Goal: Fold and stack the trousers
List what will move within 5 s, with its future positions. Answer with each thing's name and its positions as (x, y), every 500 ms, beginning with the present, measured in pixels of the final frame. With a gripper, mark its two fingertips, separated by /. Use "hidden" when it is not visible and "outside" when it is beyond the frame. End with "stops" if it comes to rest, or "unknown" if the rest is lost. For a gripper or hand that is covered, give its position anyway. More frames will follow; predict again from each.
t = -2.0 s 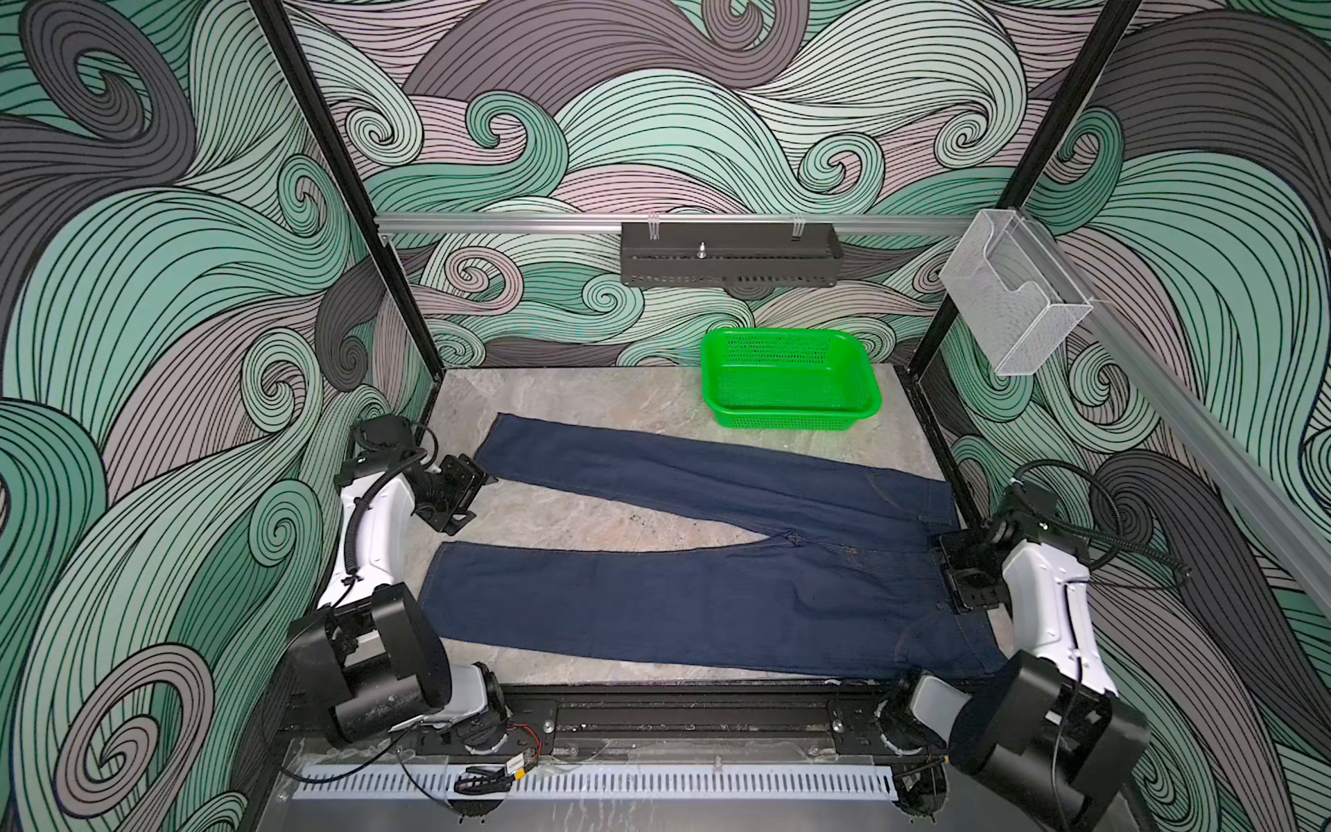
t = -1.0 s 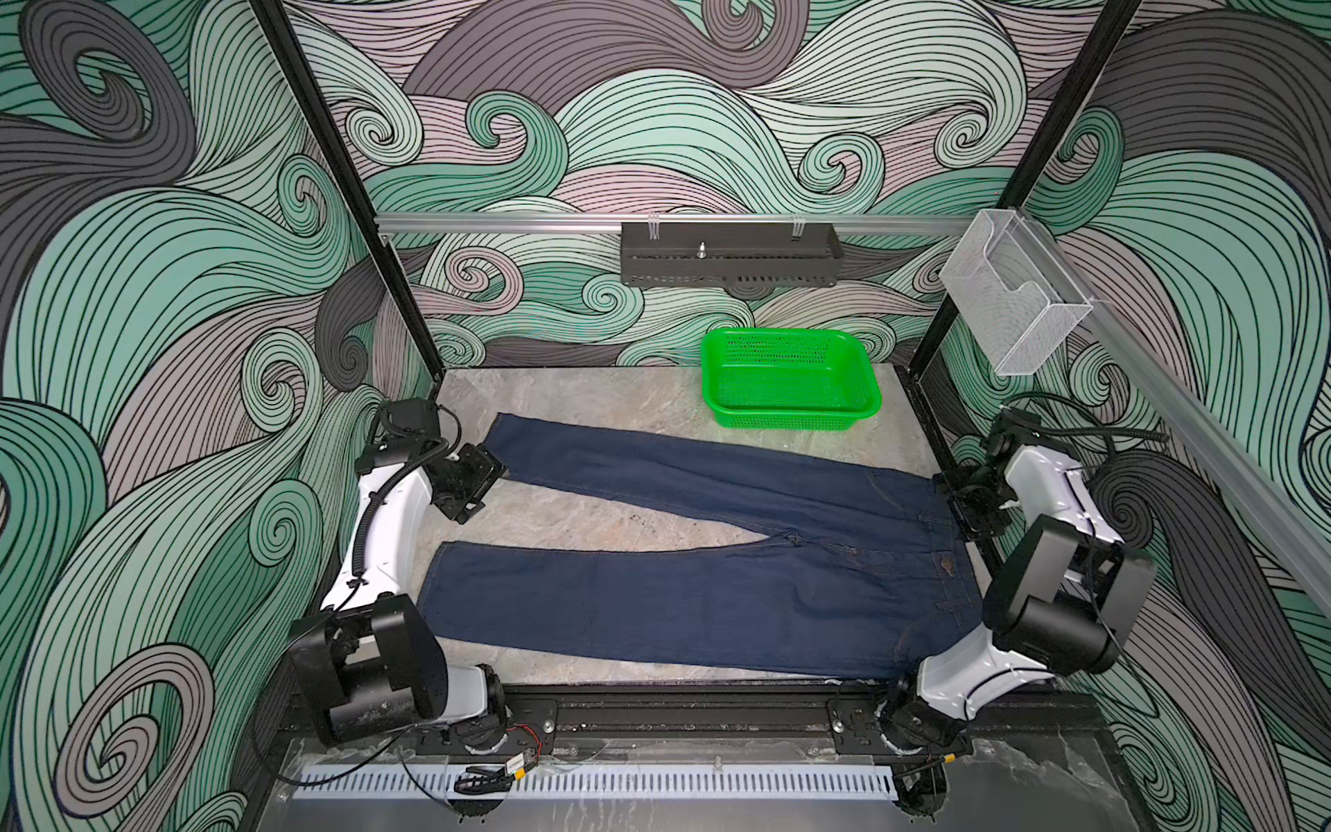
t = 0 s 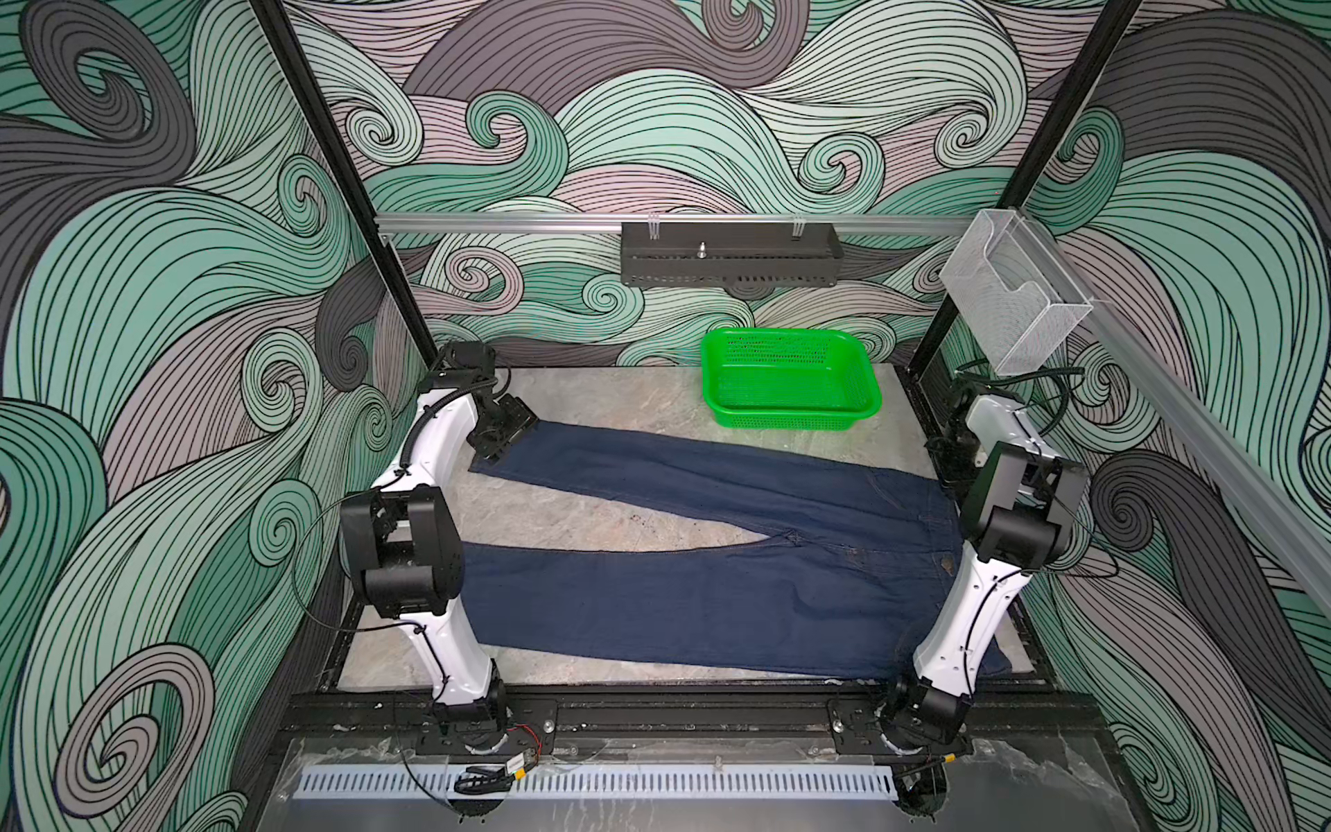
robot's left gripper: (508, 453)/(534, 428) (506, 446)/(532, 422) (503, 443)/(530, 419) (497, 444)/(525, 420) (514, 427)/(536, 405) (522, 454)/(542, 431) (494, 479)/(514, 452) (466, 414)/(487, 386) (469, 449)/(490, 424) (466, 448)/(485, 429) (476, 445)/(480, 441)
robot's right gripper: (946, 473)/(954, 497) (943, 478)/(950, 500) (940, 479)/(945, 496) (942, 486)/(944, 490) (944, 484)/(946, 488) (934, 491)/(936, 496) (936, 499)/(939, 503) stops

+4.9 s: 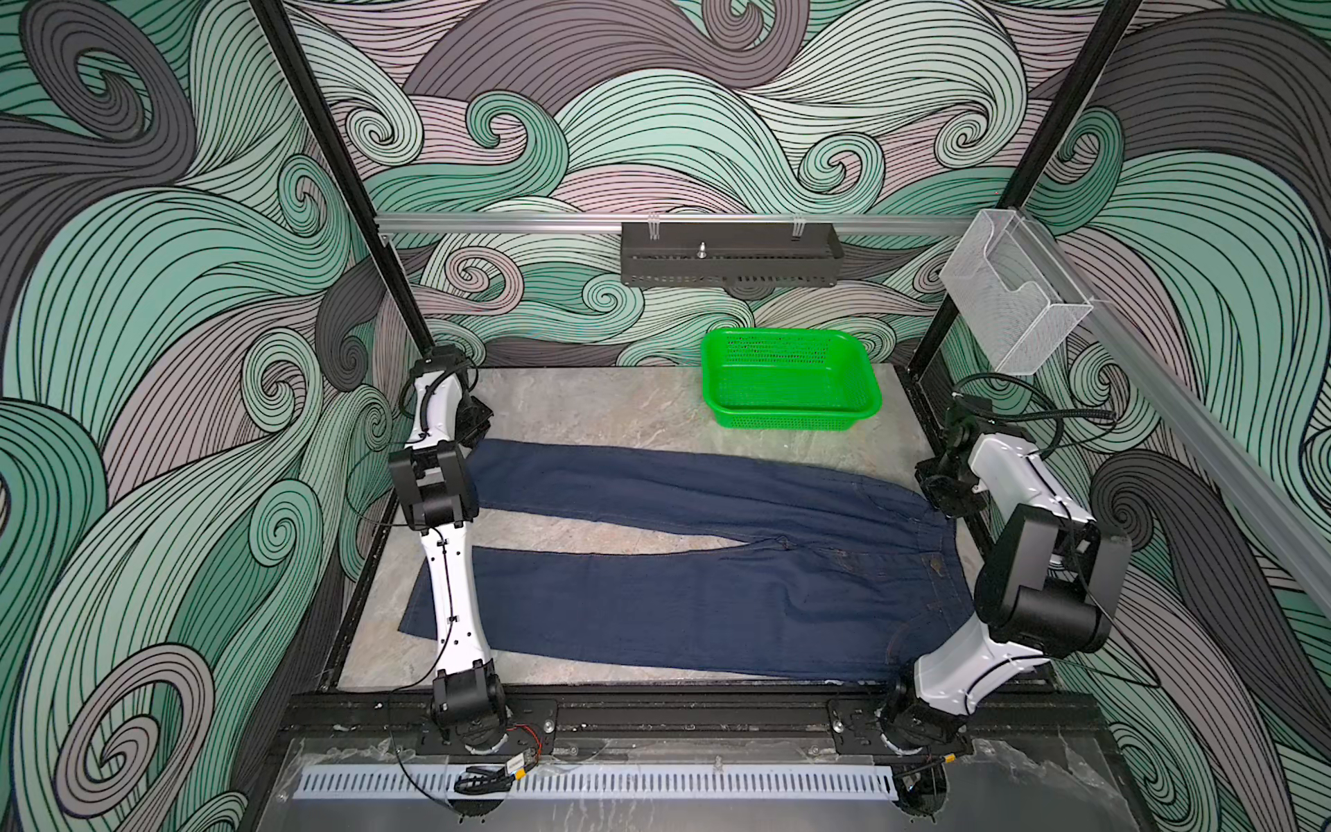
dark blue jeans: (732, 564) (732, 564) (722, 557) (718, 530) (717, 528) (716, 536) (715, 544) (714, 551) (710, 561) stops
robot's left gripper: (474, 446)/(482, 439) (476, 440)/(477, 440) (462, 417)/(463, 416) (460, 385)/(461, 384) (456, 388)/(456, 387) (444, 409)/(445, 408) (439, 425)/(440, 424) (429, 434)/(429, 432) (425, 461)/(425, 459) (420, 488)/(420, 487) (402, 458)/(402, 457)
robot's right gripper: (936, 503)/(939, 508) (936, 501)/(939, 506) (937, 481)/(939, 483) (940, 437)/(940, 439) (934, 441)/(935, 443) (938, 453)/(938, 455) (936, 461)/(937, 463) (946, 475)/(947, 477) (951, 496)/(952, 498) (951, 511)/(951, 513) (964, 481)/(965, 483)

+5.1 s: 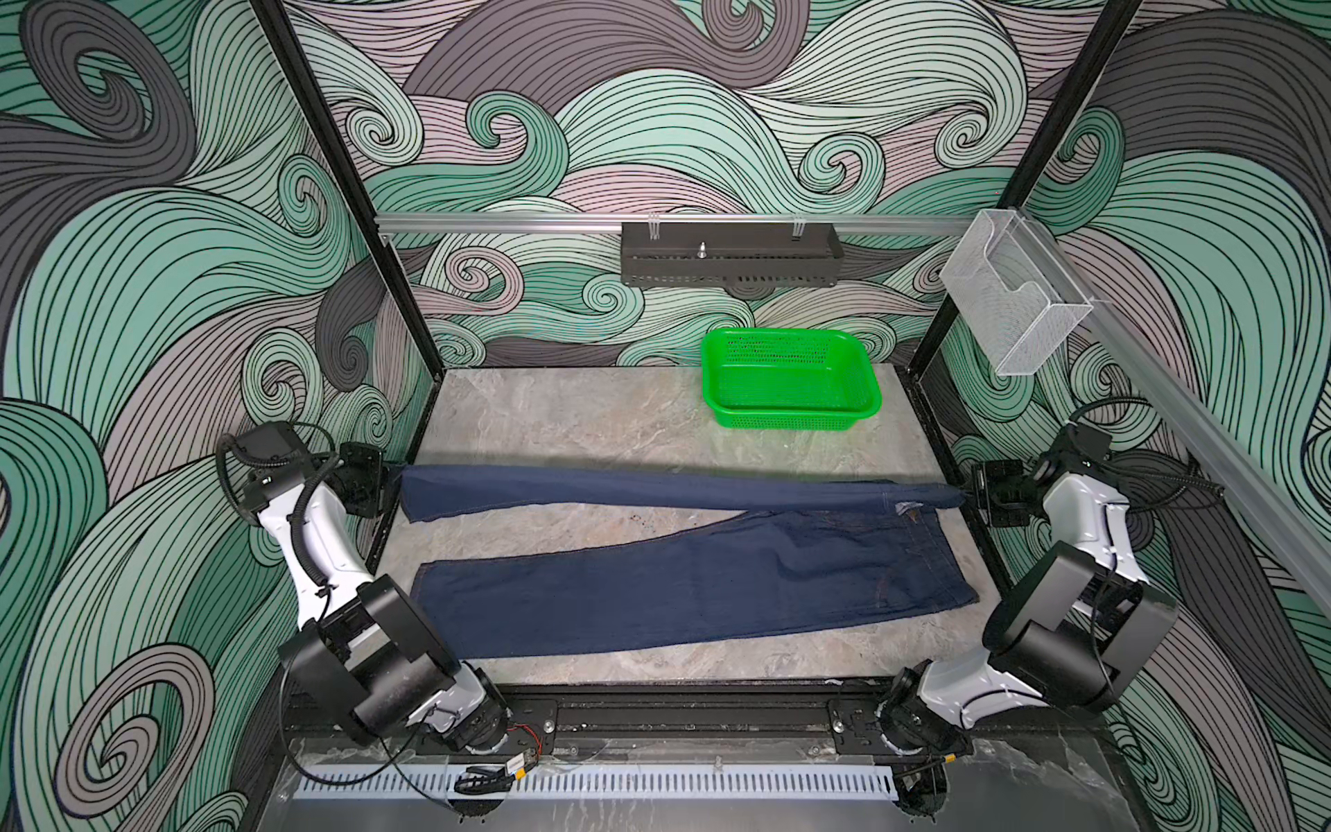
dark blue jeans: (705, 562) (702, 569) (697, 578) (702, 582) (706, 587) (708, 596) (709, 607) (709, 607) (709, 607) (709, 607) (701, 567)
robot's left gripper: (402, 466)/(403, 465) (402, 489)/(402, 488) (399, 534)/(399, 533) (406, 554)/(406, 552) (397, 570)/(397, 569) (398, 579)/(398, 577) (396, 597)/(395, 596) (399, 615)/(390, 574) (396, 591)/(390, 546) (450, 609)/(453, 566) (460, 580)/(466, 548)
robot's right gripper: (963, 489)/(964, 491) (971, 513)/(972, 515) (975, 534)/(975, 536) (973, 560)/(973, 562) (976, 577)/(976, 579) (976, 600)/(976, 602) (975, 627)/(975, 631) (973, 590)/(971, 648) (932, 537)/(944, 596) (881, 571)/(897, 619) (874, 547)/(883, 586)

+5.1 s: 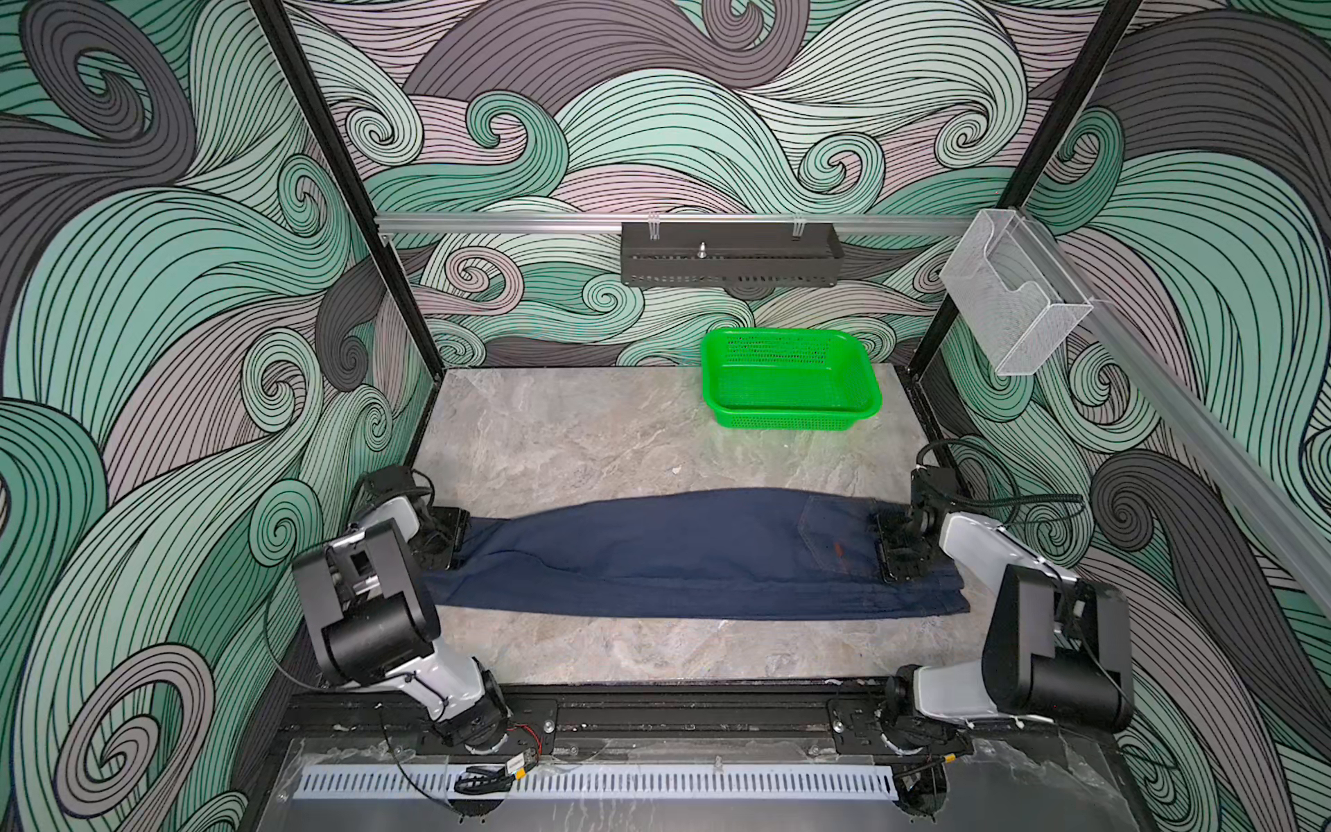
dark blue jeans: (699, 557) (696, 537) (694, 516) (693, 508) stops
robot's left gripper: (461, 561)/(467, 531) (459, 500)/(466, 471) (419, 485)/(428, 444) (442, 512)/(450, 472) (445, 508)/(452, 469) (445, 508)/(452, 469) (445, 509)/(452, 471) (464, 523)/(468, 484) (482, 509)/(484, 479) (466, 507)/(469, 488) (464, 503)/(464, 502)
robot's right gripper: (870, 536)/(878, 574) (852, 488)/(859, 524) (904, 481)/(915, 520) (911, 516)/(917, 539) (914, 524)/(915, 529) (908, 526)/(912, 541) (906, 537)/(906, 538) (906, 528)/(907, 529) stops

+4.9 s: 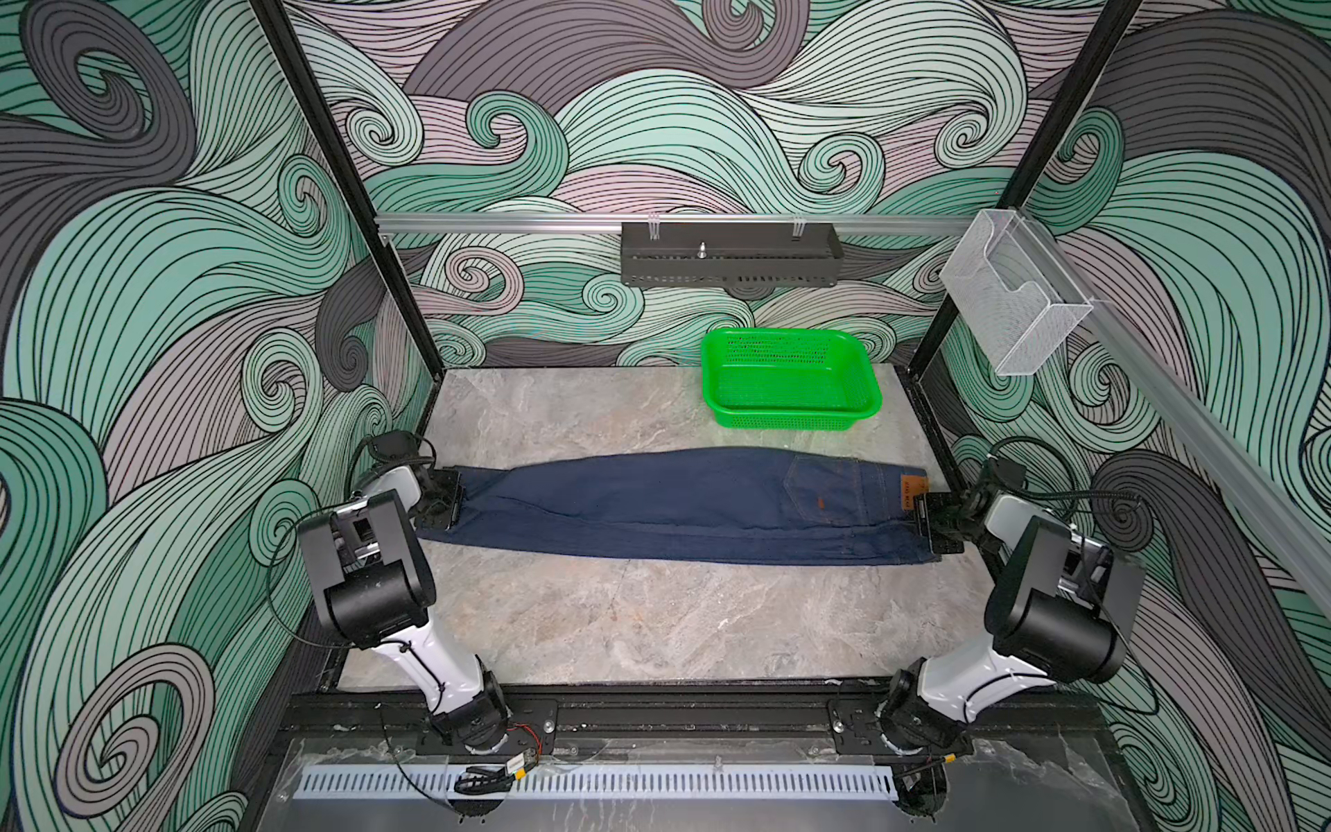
dark blue jeans: (693, 508) (665, 489) (676, 501) (681, 505) (686, 508) (686, 510) (683, 510) (687, 512) (718, 521) (736, 526) (735, 526)
robot's left gripper: (464, 506)/(465, 501) (444, 387)/(444, 386) (454, 463)/(454, 462) (431, 426)/(431, 425) (444, 503)/(445, 502) (440, 509)/(441, 505) (408, 498)/(415, 459) (441, 508)/(450, 469) (436, 528)/(447, 480) (476, 534)/(485, 491) (486, 518)/(490, 502)
robot's right gripper: (903, 521)/(903, 522) (902, 496)/(902, 497) (904, 500)/(904, 501) (919, 471)/(919, 471) (905, 531)/(905, 532) (903, 539)/(903, 541) (899, 491)/(912, 525) (792, 514)/(801, 523) (846, 526)/(855, 540) (862, 532)/(871, 546) (866, 535)/(874, 548)

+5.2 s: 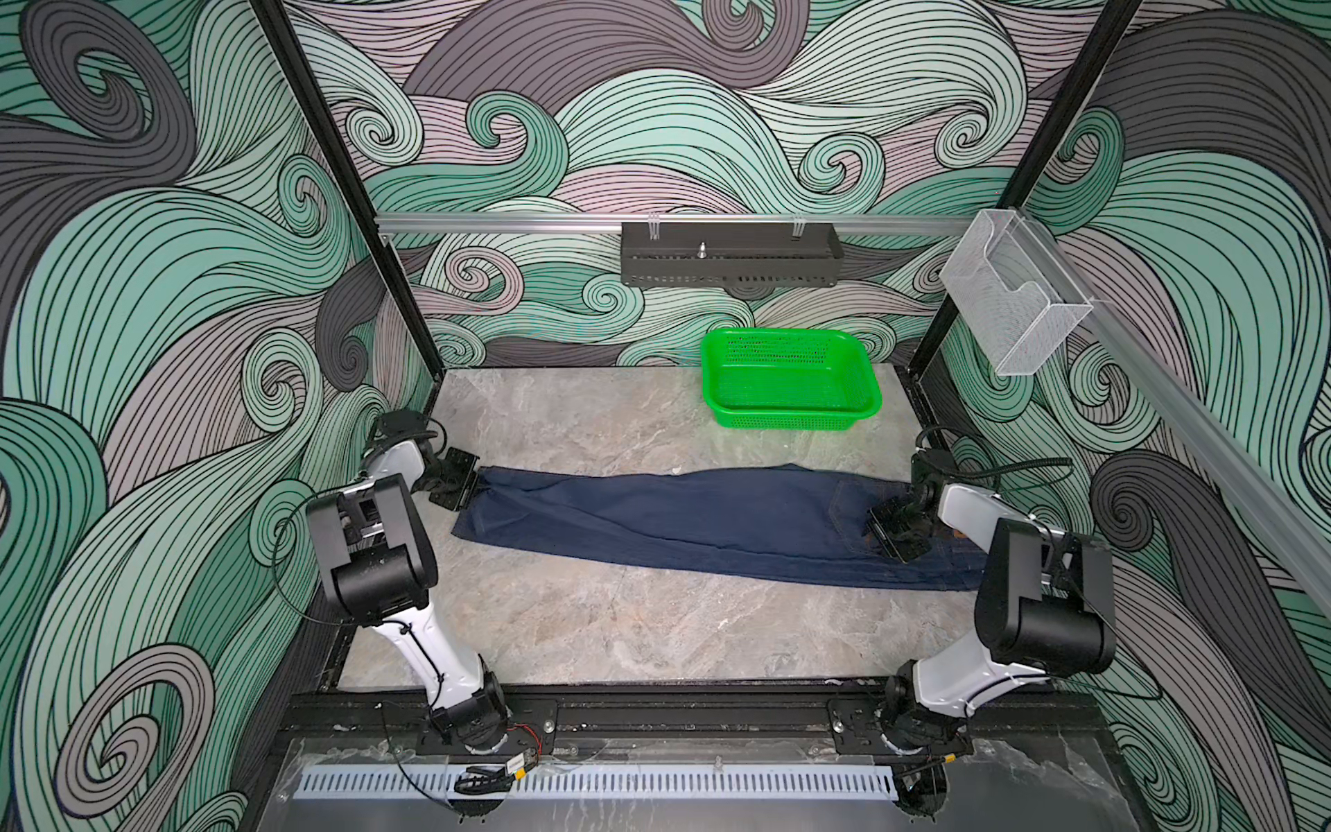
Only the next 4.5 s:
robot's left gripper: (490, 486)/(491, 485) (580, 403)/(581, 403) (540, 435)/(541, 434) (489, 494)/(490, 494) (478, 530)/(479, 529) (484, 400)/(485, 400) (478, 501)/(478, 500) (462, 519)/(473, 500) (492, 487)/(506, 462) (465, 484)/(488, 454)

